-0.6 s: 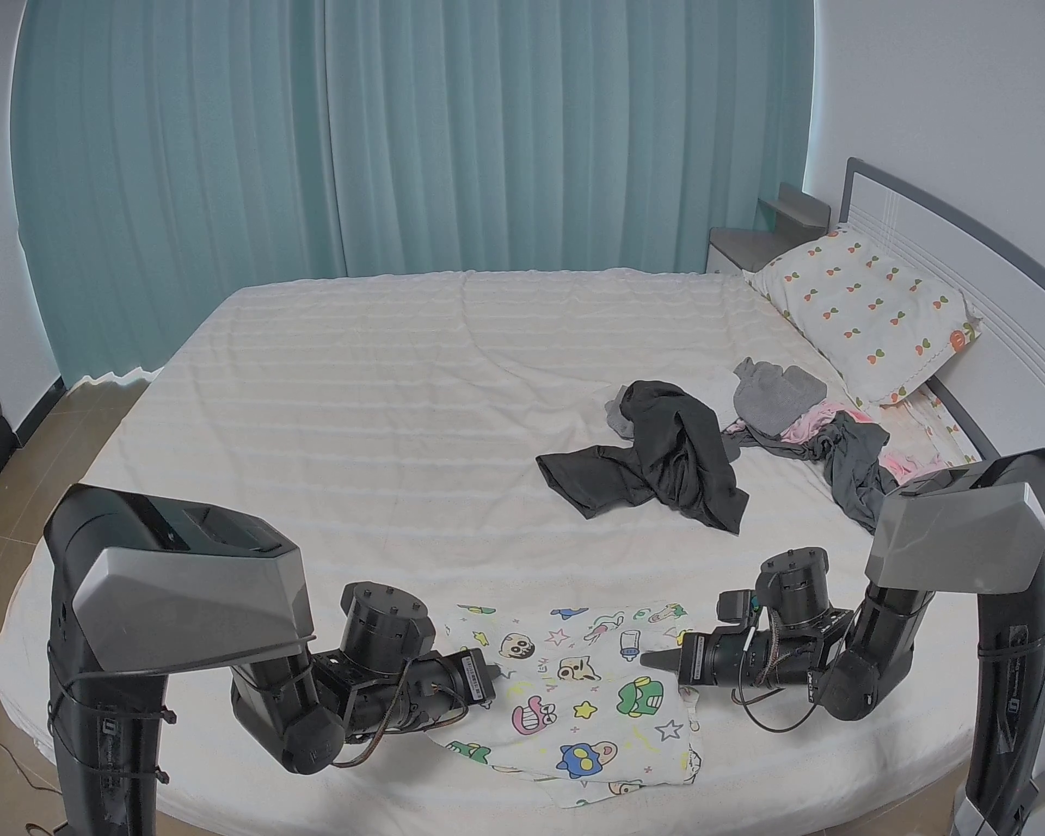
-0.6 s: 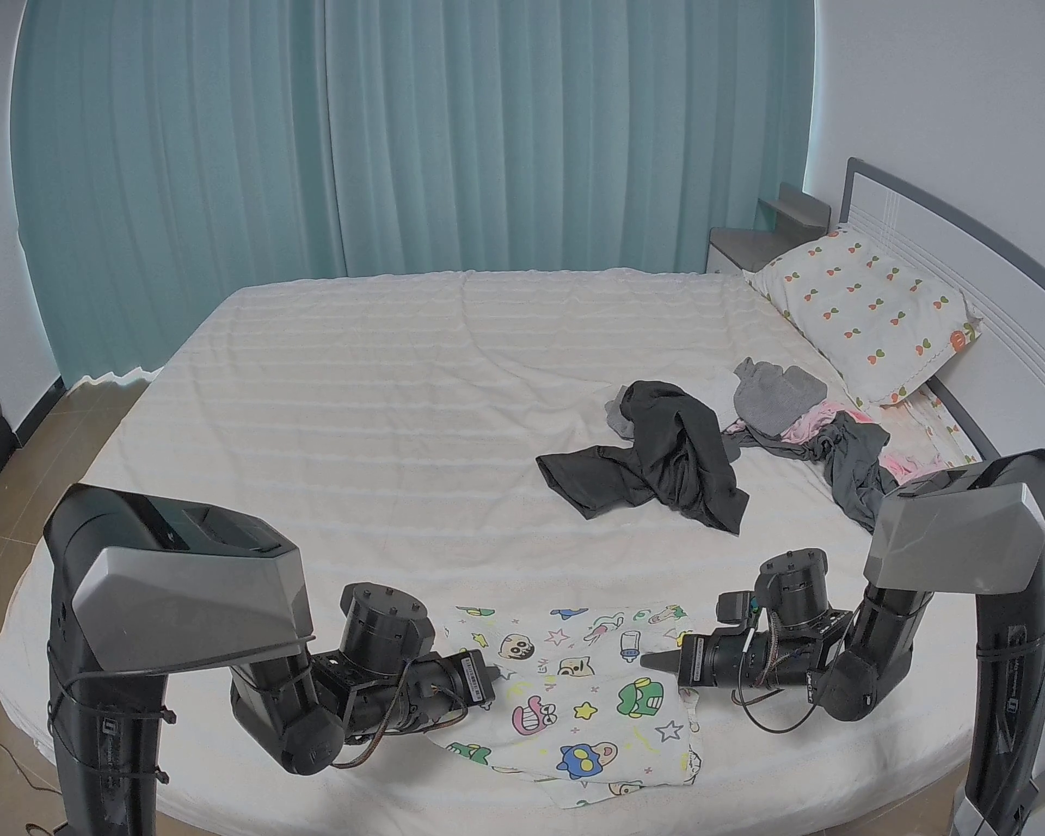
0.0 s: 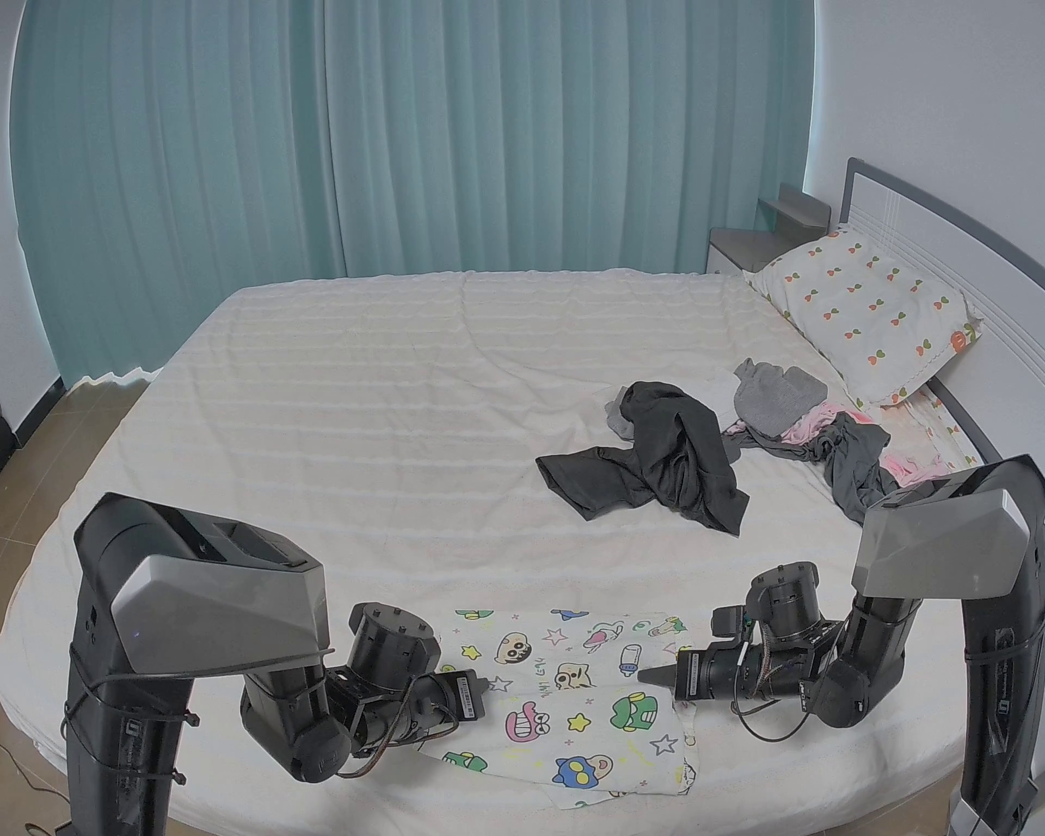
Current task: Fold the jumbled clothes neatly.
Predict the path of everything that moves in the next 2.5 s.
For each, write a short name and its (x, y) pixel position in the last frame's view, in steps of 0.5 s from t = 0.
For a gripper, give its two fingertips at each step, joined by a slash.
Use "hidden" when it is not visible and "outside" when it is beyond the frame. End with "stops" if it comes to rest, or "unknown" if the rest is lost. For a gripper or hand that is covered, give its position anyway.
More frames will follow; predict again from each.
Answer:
robot's left gripper: (456, 687)/(489, 683) (409, 701)/(482, 707) (395, 719)/(467, 736) (355, 661)/(425, 662) (239, 554)/(312, 537) (98, 562)/(173, 555)
robot's right gripper: (637, 674)/(652, 674) (635, 701)/(692, 683) (647, 722)/(704, 695) (661, 645)/(721, 623) (776, 537)/(844, 515) (923, 566)/(981, 544)

